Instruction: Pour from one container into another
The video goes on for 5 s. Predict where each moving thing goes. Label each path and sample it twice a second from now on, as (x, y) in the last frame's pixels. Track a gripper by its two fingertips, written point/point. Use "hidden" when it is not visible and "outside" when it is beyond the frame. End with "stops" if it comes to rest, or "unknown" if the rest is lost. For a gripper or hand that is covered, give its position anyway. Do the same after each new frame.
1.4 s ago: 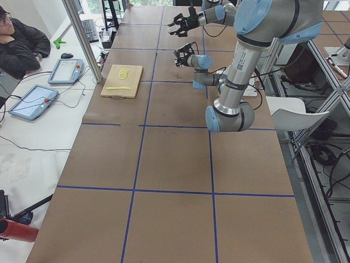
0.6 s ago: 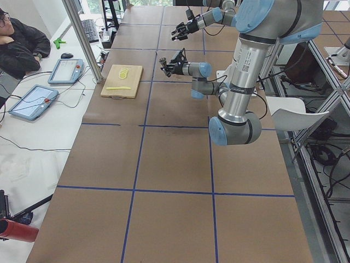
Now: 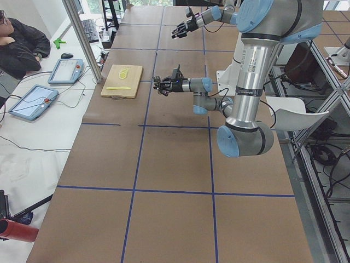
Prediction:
steel jigger: (157, 84) (152, 91) (147, 98) (143, 105) (144, 115) (145, 125) (150, 128) (157, 128) (163, 127) (169, 127) (171, 127)
robot's left gripper: (154, 88)/(155, 85) (151, 98)/(151, 95) (144, 103)/(145, 101) (140, 112)/(140, 109) (140, 124)/(140, 121) (143, 133)/(142, 131) (148, 136)/(146, 133) (155, 134)/(153, 132) (163, 133)/(161, 131) (167, 133)/(165, 131) (167, 132)/(165, 130)

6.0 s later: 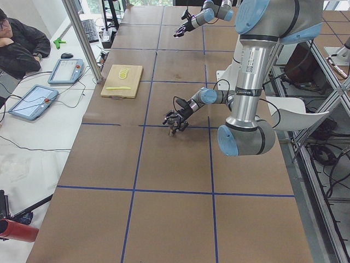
small clear glass: (177, 33) (177, 34) (179, 35) (180, 37) (181, 39) (182, 41) (182, 43) stops
robot's left gripper: (172, 133)/(163, 125) (179, 131)/(169, 123) (187, 127)/(178, 120) (188, 121)/(180, 114) (190, 112)/(182, 105) (189, 103)/(182, 95) (181, 95)/(175, 88) (178, 93)/(172, 85) stops
robot's right gripper: (174, 36)/(175, 32) (174, 36)/(175, 32) (176, 37)/(177, 33) (177, 39)/(179, 36) (176, 40)/(178, 37) (178, 44)/(179, 40) (179, 46)/(181, 42) stops

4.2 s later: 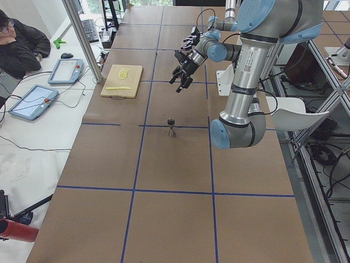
robot's left gripper: (177, 92)/(171, 85) (177, 92)/(171, 84) (177, 92)/(171, 84) (177, 91)/(171, 82) (176, 90)/(171, 82) (176, 90)/(171, 82) (175, 88)/(171, 80) (169, 86)/(168, 79) (156, 89)/(159, 81) (130, 102)/(139, 95) (106, 129)/(120, 120)
robot's right gripper: (180, 48)/(183, 41) (180, 48)/(183, 41) (181, 48)/(183, 41) (181, 47)/(183, 40) (182, 45)/(184, 39) (184, 41)/(186, 34) (184, 36)/(186, 29) (182, 31)/(184, 23) (178, 22)/(178, 15) (173, 14)/(171, 8) (174, 7)/(171, 2)

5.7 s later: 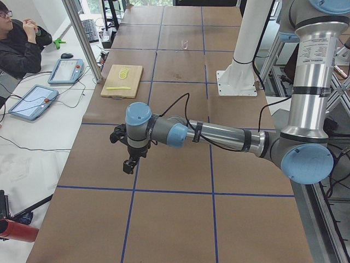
robot's left gripper: (131, 172)/(143, 157) (139, 183)/(150, 167) (145, 191)/(153, 173) (142, 185)/(145, 165) (142, 183)/(144, 164) (142, 183)/(144, 164) (142, 183)/(144, 164) (142, 184)/(144, 165) (141, 184)/(143, 164) (138, 188)/(141, 169) (138, 198)/(142, 178)

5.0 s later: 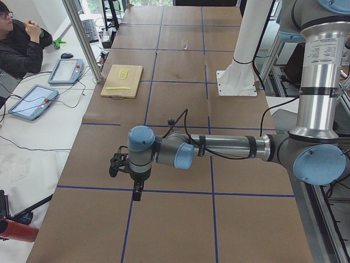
robot's left gripper: (138, 198)/(142, 179) (142, 197)/(146, 177) (143, 195)/(146, 175) (143, 195)/(147, 175) (143, 195)/(147, 175) (143, 195)/(147, 175) (143, 196)/(147, 176) (143, 195)/(147, 176) (142, 194)/(146, 174) (142, 184)/(146, 165) (142, 182)/(147, 163)

